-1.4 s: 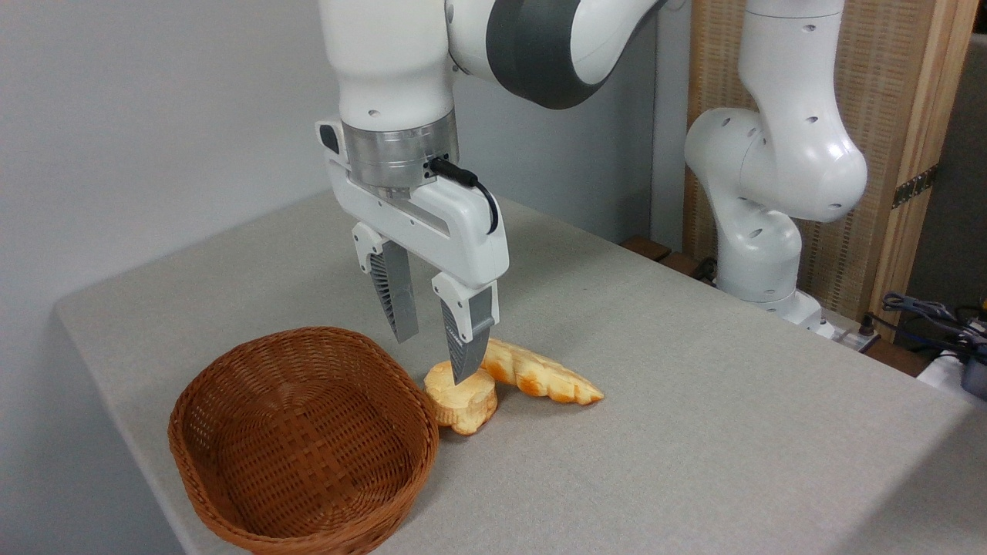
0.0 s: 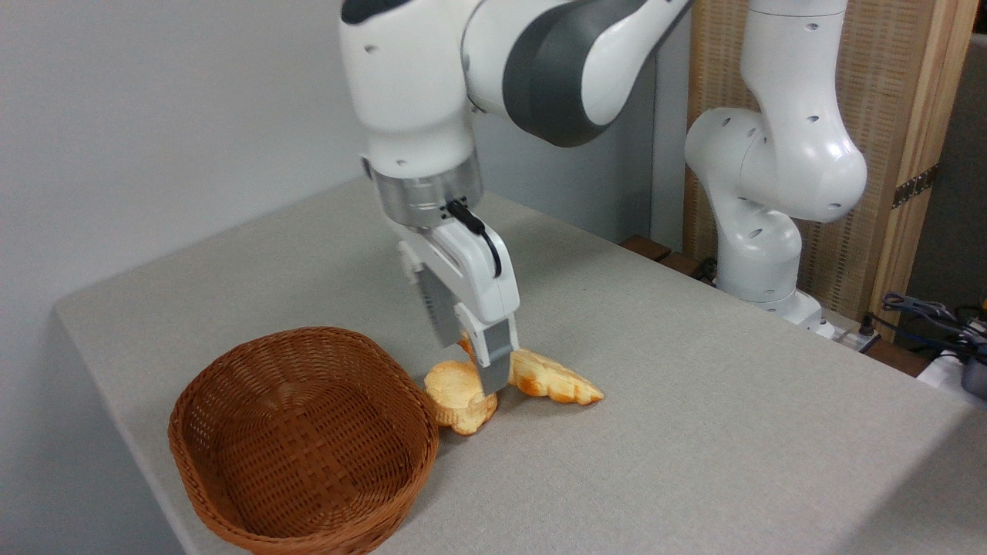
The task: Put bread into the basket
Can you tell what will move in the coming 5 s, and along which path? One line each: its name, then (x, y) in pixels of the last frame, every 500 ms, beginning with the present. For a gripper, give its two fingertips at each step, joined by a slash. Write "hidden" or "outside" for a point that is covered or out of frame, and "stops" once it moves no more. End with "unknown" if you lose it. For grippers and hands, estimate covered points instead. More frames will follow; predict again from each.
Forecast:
long braided bread: (527, 370) (527, 370) (526, 372) (526, 368) (525, 366) (521, 359) (504, 337) (421, 353) (338, 378) (315, 436) (317, 439)
robot gripper: (493, 392)/(449, 345) (546, 387)/(534, 330) (538, 398)/(534, 339) (527, 404)/(524, 348) (527, 393)/(523, 356) (523, 379)/(520, 358) (509, 355)/(506, 335) (435, 372)/(423, 351) (355, 401)/(339, 376) (358, 416)/(325, 370) (425, 398)/(379, 350)

